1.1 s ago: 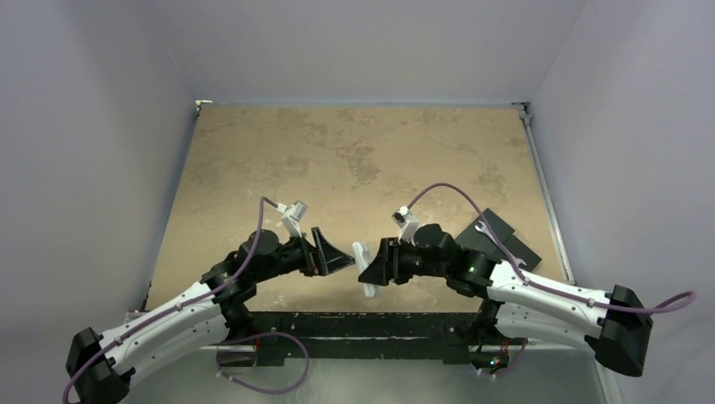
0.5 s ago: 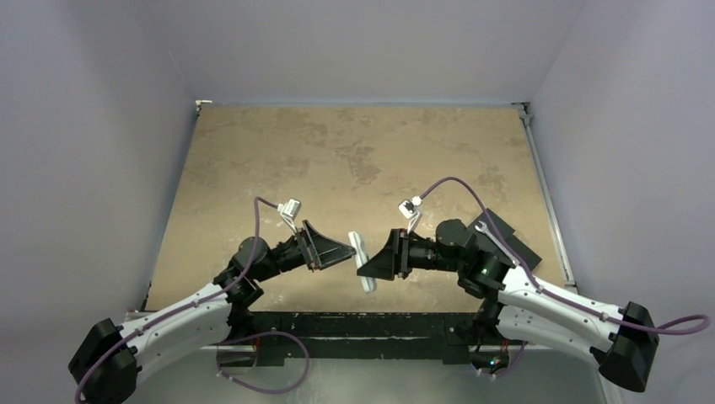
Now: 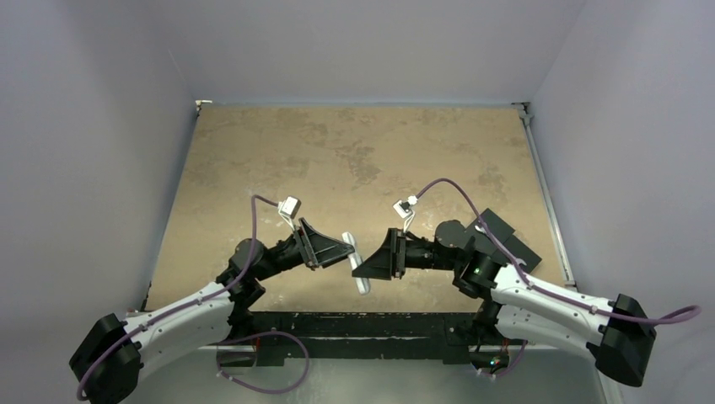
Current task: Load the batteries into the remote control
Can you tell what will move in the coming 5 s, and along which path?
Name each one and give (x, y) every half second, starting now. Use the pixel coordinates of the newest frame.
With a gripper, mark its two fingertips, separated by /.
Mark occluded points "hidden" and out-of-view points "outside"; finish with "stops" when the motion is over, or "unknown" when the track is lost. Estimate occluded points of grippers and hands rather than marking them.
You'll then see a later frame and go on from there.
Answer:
white remote control: (356, 263) (354, 263) (355, 264) (355, 264) (353, 263) (348, 259) (346, 255) stops
robot's left gripper: (354, 251)/(353, 247) (355, 251)/(353, 248) (356, 250)/(355, 248) (355, 251)/(354, 250) (352, 246)/(357, 244) (343, 248)/(355, 246) (344, 242)/(357, 241) (345, 245)/(359, 245) (346, 243)/(360, 243) (345, 242)/(359, 241) (338, 240)/(365, 239)
robot's right gripper: (355, 272)/(358, 271) (354, 273)/(357, 272) (354, 273)/(357, 272) (356, 277)/(362, 274) (362, 275)/(375, 270) (377, 268)/(399, 263) (386, 267)/(410, 263) stops

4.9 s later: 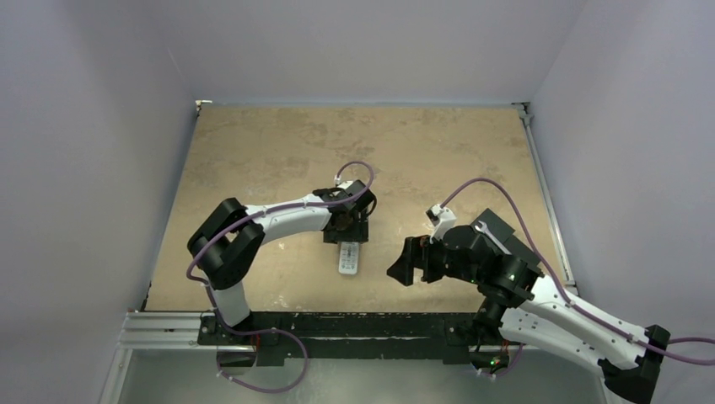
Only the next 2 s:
robot's left gripper: (341, 241)/(362, 240) (340, 231)/(371, 231) (341, 209)/(373, 211) (315, 195)/(348, 201) (293, 208)/(325, 216)
robot's right gripper: (389, 270)/(413, 264) (393, 267)/(419, 261) (400, 260)/(427, 255) (408, 249)/(437, 247) (416, 244)/(445, 243)

